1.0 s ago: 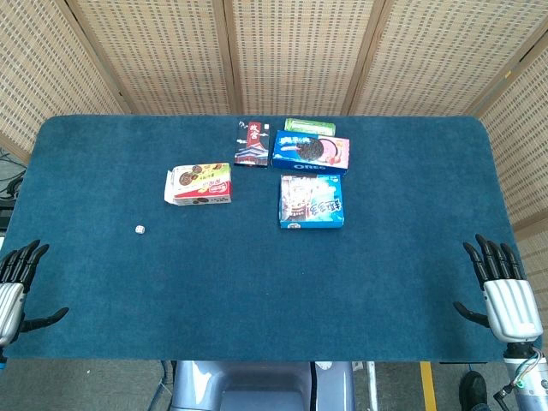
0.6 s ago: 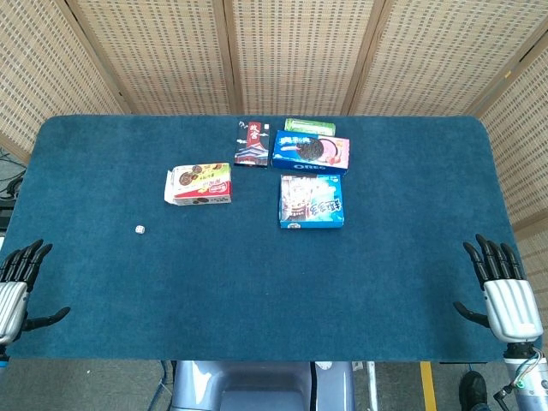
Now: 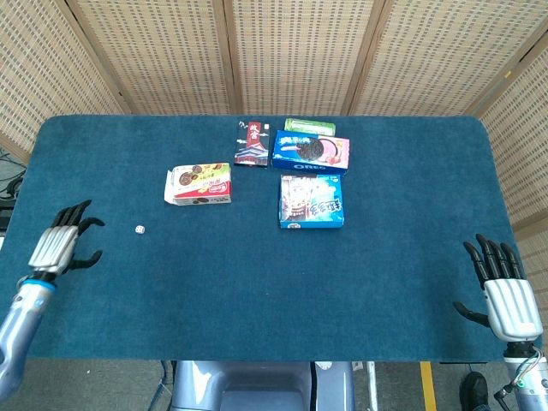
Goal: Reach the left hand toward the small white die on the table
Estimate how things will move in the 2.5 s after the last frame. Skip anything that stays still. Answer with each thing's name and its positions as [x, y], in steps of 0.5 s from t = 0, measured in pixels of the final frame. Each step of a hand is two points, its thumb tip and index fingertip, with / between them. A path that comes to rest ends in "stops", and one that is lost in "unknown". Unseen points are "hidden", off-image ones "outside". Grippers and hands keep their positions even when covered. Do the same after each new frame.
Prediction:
small white die: [140, 229] [140, 229] [140, 229] [140, 230] [143, 219] [128, 197]
left robot hand: [101, 252]/[104, 224] [133, 237]/[136, 214] [139, 236]/[140, 222] [140, 235]/[139, 226] [142, 223]/[142, 214] [127, 203]/[128, 192]

